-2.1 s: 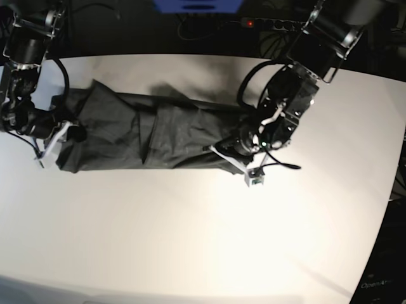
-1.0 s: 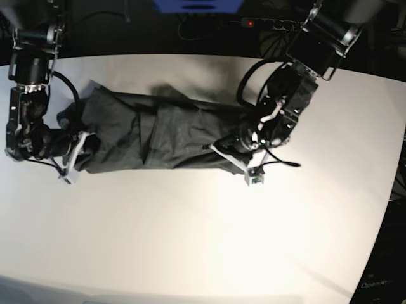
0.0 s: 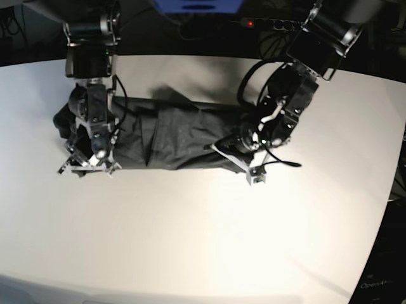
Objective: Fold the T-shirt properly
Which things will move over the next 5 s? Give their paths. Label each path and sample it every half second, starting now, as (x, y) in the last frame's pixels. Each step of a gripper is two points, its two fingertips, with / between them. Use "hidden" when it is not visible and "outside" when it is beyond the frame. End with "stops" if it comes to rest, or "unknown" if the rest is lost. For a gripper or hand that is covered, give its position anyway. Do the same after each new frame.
dark grey T-shirt: (156, 134) (157, 133) (158, 134) (158, 136) (160, 137) (166, 139) (173, 141) (173, 142) (175, 141) (183, 139) (191, 139)
robot's left gripper: (239, 142)/(237, 142) (239, 142)/(237, 143) (238, 137)/(237, 138) (238, 137)/(236, 137) (238, 143)/(237, 143) (238, 143)/(236, 143) (238, 144)/(236, 144) (238, 143)/(236, 144) (235, 144)/(234, 144) (235, 145)/(233, 145) (230, 147)/(228, 147)
robot's right gripper: (82, 136)/(81, 137) (88, 135)/(87, 137) (88, 154)/(87, 156) (80, 167)/(79, 170) (83, 170)/(82, 173) (106, 185)/(106, 187) (129, 169)/(129, 171) (126, 185)/(125, 187) (139, 173)/(138, 175) (151, 164)/(149, 166) (184, 162)/(182, 163)

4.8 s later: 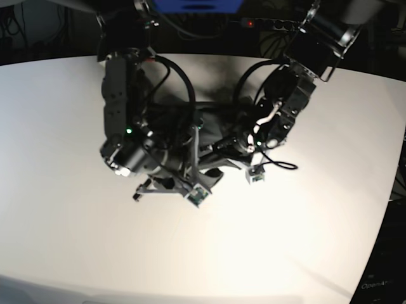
dark grey T-shirt: (190, 139) (192, 139) (195, 138) (200, 139) (209, 141) (215, 143) (219, 141) stops
robot's left gripper: (233, 146)/(231, 146) (224, 155)/(222, 155) (233, 157)/(231, 157) (271, 144)/(269, 145) (267, 151)/(265, 152) (273, 151)/(271, 152) (264, 149)/(262, 150) (286, 138)/(284, 139) (302, 130)/(300, 131) (296, 132)/(295, 133) (311, 132)/(309, 132)
robot's right gripper: (193, 166)/(191, 168) (181, 163)/(178, 165) (177, 149)/(175, 151) (181, 155)/(179, 157) (232, 158)/(230, 159) (245, 155)/(243, 156) (255, 147)/(254, 148) (255, 147)/(253, 147) (260, 145)/(248, 150) (276, 127)/(249, 144) (267, 148)/(234, 138)

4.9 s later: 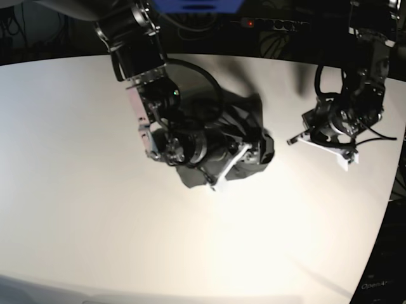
robot's left gripper: (309, 133)/(308, 134) (315, 130)/(313, 131) (314, 130)/(313, 131) (315, 130)/(314, 131) (314, 122)/(312, 123) (313, 113)/(312, 113) (314, 112)/(313, 112) (315, 114)/(314, 115) (316, 119)/(314, 120) (317, 115)/(316, 116) (317, 114)/(316, 115)
robot's right gripper: (270, 144)/(237, 141) (277, 137)/(242, 131) (276, 138)/(238, 137) (269, 141)/(230, 137) (252, 153)/(213, 150) (229, 166)/(211, 161) (217, 159)/(216, 159) (203, 152)/(202, 152) (219, 132)/(218, 132) (253, 124)/(253, 124) (230, 128)/(229, 129)

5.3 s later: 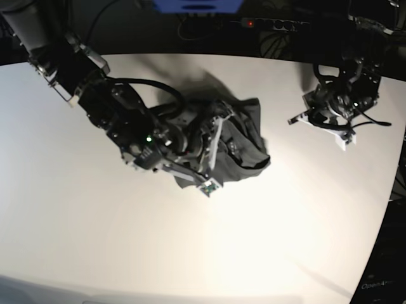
robot's left gripper: (312, 113)/(311, 114) (313, 114)/(312, 115) (313, 114)/(312, 115) (313, 115)/(312, 115) (313, 120)/(312, 120) (307, 116)/(305, 117) (292, 109)/(290, 110) (280, 97)/(279, 97) (273, 89)/(272, 90) stops
robot's right gripper: (215, 138)/(214, 138) (198, 140)/(197, 140) (195, 133)/(194, 133) (206, 120)/(206, 120) (249, 109)/(248, 110) (209, 117)/(209, 118) (206, 136)/(205, 137) (227, 150)/(227, 151) (218, 163)/(218, 164) (199, 184)/(199, 184) (181, 170)/(181, 171)

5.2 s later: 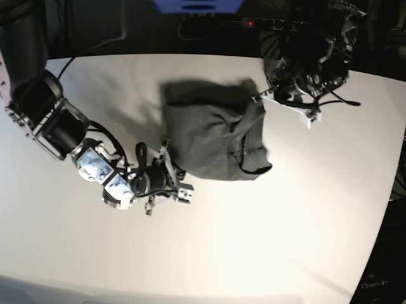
dark grey T-shirt: (217, 136) (217, 136) (217, 136) (217, 136) (214, 134) (206, 132) (206, 129) (209, 120) stops
robot's left gripper: (274, 91)/(272, 91) (265, 115)/(263, 116) (269, 103)/(268, 104) (265, 110)/(264, 110) (263, 120)/(262, 121) (273, 162)/(271, 162) (262, 163)/(260, 163) (301, 147)/(299, 148) (279, 105)/(277, 106) (276, 151)/(274, 151) (265, 161)/(263, 161)
robot's right gripper: (181, 167)/(181, 167) (180, 163)/(180, 164) (180, 163)/(180, 163) (182, 160)/(182, 161) (173, 155)/(172, 155) (153, 142)/(152, 143) (154, 123)/(154, 123) (155, 122)/(154, 122) (159, 121)/(159, 121) (162, 117)/(162, 117) (138, 122)/(138, 122)

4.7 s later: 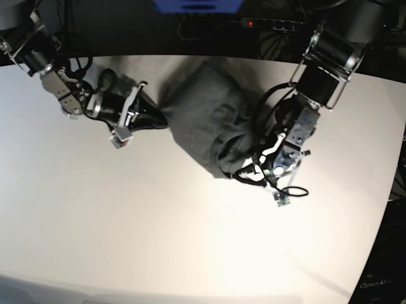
dark grey T-shirt: (210, 120) (210, 117) (211, 117) (211, 117) (211, 117) (211, 117) (211, 117) (211, 117) (204, 119) (198, 121) (193, 123)
robot's left gripper: (267, 164)/(265, 165) (277, 141)/(276, 142) (311, 106)/(309, 107) (308, 84)/(306, 84) (307, 78)/(305, 79) (295, 89)/(293, 90) (268, 121)/(266, 122) (280, 129)/(278, 129) (256, 154)/(254, 155) (230, 162)/(228, 163) (277, 175)/(275, 176)
robot's right gripper: (161, 115)/(161, 116) (106, 134)/(106, 135) (130, 107)/(130, 107) (168, 94)/(167, 94) (236, 112)/(236, 113) (227, 124)/(227, 124) (174, 149)/(173, 149) (86, 188)/(86, 188) (67, 164)/(66, 164) (67, 150)/(67, 150) (64, 137)/(64, 137)

